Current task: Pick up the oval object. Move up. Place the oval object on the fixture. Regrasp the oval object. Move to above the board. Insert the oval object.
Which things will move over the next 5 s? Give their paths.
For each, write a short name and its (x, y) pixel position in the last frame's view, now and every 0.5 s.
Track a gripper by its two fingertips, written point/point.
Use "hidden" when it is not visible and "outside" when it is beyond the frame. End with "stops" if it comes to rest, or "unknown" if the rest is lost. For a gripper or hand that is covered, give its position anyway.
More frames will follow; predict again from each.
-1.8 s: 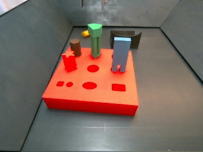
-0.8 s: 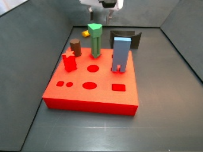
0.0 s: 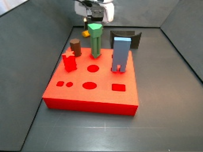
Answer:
yellow oval peg: (90, 32) (90, 32) (90, 32) (91, 32) (91, 31) (92, 25) (92, 18) (93, 11) (92, 4) (91, 0) hidden
gripper: (100, 34)/(88, 30) (97, 35)/(84, 31) (96, 37)/(83, 33) (93, 35)/(87, 33) (93, 34)/(87, 32) (94, 30)/(89, 28) (94, 22)/(88, 21) (94, 15)/(88, 15) (94, 7)/(88, 6) outside outside

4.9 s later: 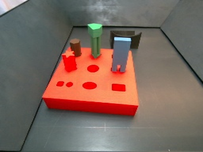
yellow oval peg: hidden hidden (119, 0) (125, 1) (128, 2) (127, 6) (126, 18) (125, 30) (125, 36) stops
gripper: outside outside outside (131, 4)/(121, 5) (135, 4)/(125, 5) (135, 4)/(125, 4) (132, 16)/(123, 16) (131, 31)/(123, 31) (131, 36)/(123, 36) (138, 30)/(119, 29) (141, 15)/(120, 15)

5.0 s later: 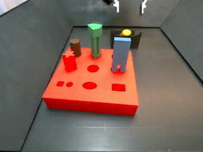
gripper: (141, 15)/(120, 15) (145, 5)/(122, 3) (146, 2)/outside (145, 2)/outside (144, 1)/outside outside outside (140, 1)/(118, 0) (136, 18)/(116, 18) (134, 30)/(115, 31) (134, 33)/(116, 34)

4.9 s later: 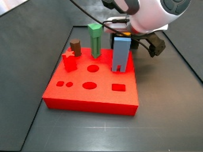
yellow oval peg: (125, 36) (127, 31) (132, 19) (137, 3) hidden hidden hidden hidden hidden (94, 1) (90, 28)
gripper: (134, 33)/(116, 34) (129, 33)/(121, 34) (135, 20)/(126, 21) (142, 1)/(132, 1) outside outside outside outside outside outside (101, 21)/(82, 21)

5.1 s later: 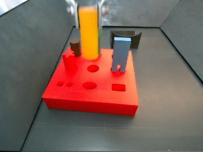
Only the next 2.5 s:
yellow oval peg: (89, 33) (89, 54) (88, 63) (91, 68) (92, 72) (92, 78)
gripper: (100, 28)/(82, 28) (99, 50)/(83, 49) (97, 59)/(81, 58) (101, 64)/(85, 63) (99, 65)/(83, 64) (100, 72)/(85, 71)

